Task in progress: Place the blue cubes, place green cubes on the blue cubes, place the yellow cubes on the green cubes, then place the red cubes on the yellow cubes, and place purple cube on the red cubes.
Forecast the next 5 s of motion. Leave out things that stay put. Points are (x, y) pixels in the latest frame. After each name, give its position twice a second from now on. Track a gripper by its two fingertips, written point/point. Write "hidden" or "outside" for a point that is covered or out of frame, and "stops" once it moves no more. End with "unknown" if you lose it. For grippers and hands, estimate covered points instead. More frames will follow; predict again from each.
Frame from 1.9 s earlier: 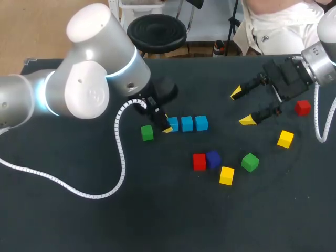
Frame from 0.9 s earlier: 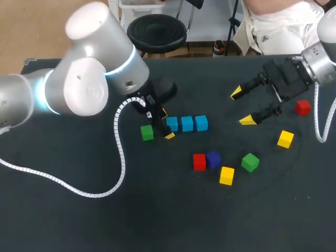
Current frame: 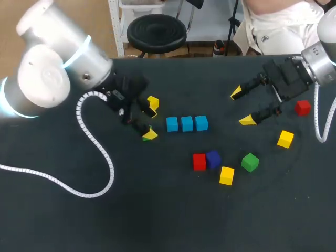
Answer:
green cube: (250, 163) (250, 163) (250, 163) (250, 163) (250, 163) (250, 163) (250, 163) (250, 163) (250, 163) (248, 155) (243, 143)
robot's left gripper: (153, 116)/(153, 136) (146, 111)/(145, 131) (134, 112)/(134, 130) (143, 97)/(142, 116) (145, 96)/(144, 114) stops
robot's right gripper: (241, 121)/(233, 98) (241, 121)/(233, 98) (241, 121)/(233, 98) (241, 121)/(233, 98) (242, 122)/(233, 99) (260, 137)/(245, 113) (266, 168)/(245, 144) (266, 173)/(244, 149) (261, 169)/(241, 147) (250, 161)/(243, 153) (250, 150)/(245, 142)

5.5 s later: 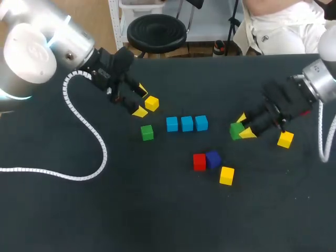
green cube: (238, 131) (232, 128) (225, 122) (216, 121) (214, 120) (213, 120) (200, 116) (202, 119) (200, 119) (198, 119) (197, 118)
robot's right gripper: (240, 135)/(238, 127) (235, 132)/(233, 124) (228, 126)/(225, 118) (219, 125)/(218, 116) (217, 125)/(215, 116) (215, 124)/(213, 115) (202, 120)/(200, 112) (204, 123)/(203, 116) (202, 126)/(201, 118) (201, 122)/(200, 115) (200, 123)/(199, 116)

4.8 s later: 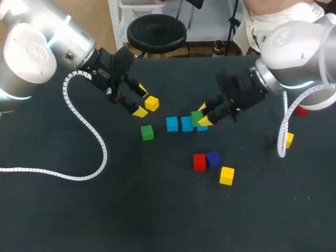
robot's right gripper: (200, 123)/(199, 115) (200, 123)/(198, 116) (199, 121)/(198, 114) (198, 121)/(197, 114) (198, 120)/(197, 113) (199, 122)/(198, 114) (199, 121)/(198, 114) (198, 120)/(197, 113) (198, 120)/(197, 113) (198, 120)/(197, 112) (198, 123)/(196, 109)

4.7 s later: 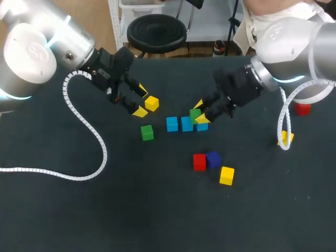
green cube: (147, 133) (147, 133) (147, 133) (147, 133) (147, 133) (147, 133) (147, 133) (147, 132) (147, 131) (147, 128) (147, 124)
robot's left gripper: (145, 96)/(144, 114) (145, 96)/(144, 114) (145, 96)/(144, 114) (145, 96)/(144, 114) (145, 96)/(144, 114) (145, 96)/(144, 114) (130, 101)/(134, 118) (136, 121)/(143, 142) (139, 116)/(146, 136) (140, 116)/(147, 135) (146, 122)/(147, 129)
robot's right gripper: (197, 121)/(196, 112) (200, 124)/(197, 104) (210, 121)/(207, 98) (223, 123)/(217, 98) (228, 122)/(221, 98) (231, 123)/(224, 99) stops

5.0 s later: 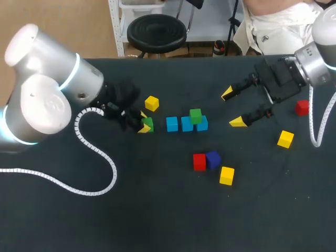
green cube: (147, 124) (161, 120) (168, 117) (176, 118) (181, 119) (181, 119) (181, 120) (181, 119) (181, 117) stops
robot's left gripper: (146, 122)/(147, 129) (161, 112)/(162, 120) (166, 113)/(167, 121) (174, 113)/(175, 121) (181, 115)/(182, 122) (179, 116)/(180, 123) (179, 116)/(180, 124) (179, 116)/(180, 123) (180, 114)/(181, 121) stops

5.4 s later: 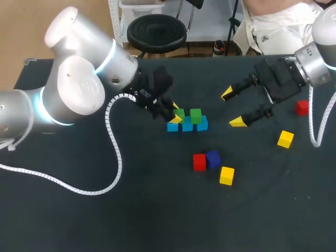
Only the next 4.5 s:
robot's left gripper: (177, 113)/(179, 120) (178, 107)/(181, 124) (176, 96)/(179, 118) (172, 93)/(174, 116) (160, 90)/(159, 113) (154, 91)/(152, 113) stops
robot's right gripper: (231, 123)/(224, 99) (231, 123)/(224, 99) (231, 123)/(224, 99) (231, 123)/(224, 99) (231, 123)/(224, 99) (231, 123)/(224, 99) (236, 127)/(231, 105) (246, 158)/(242, 135) (238, 196)/(236, 170) (239, 197)/(237, 168)

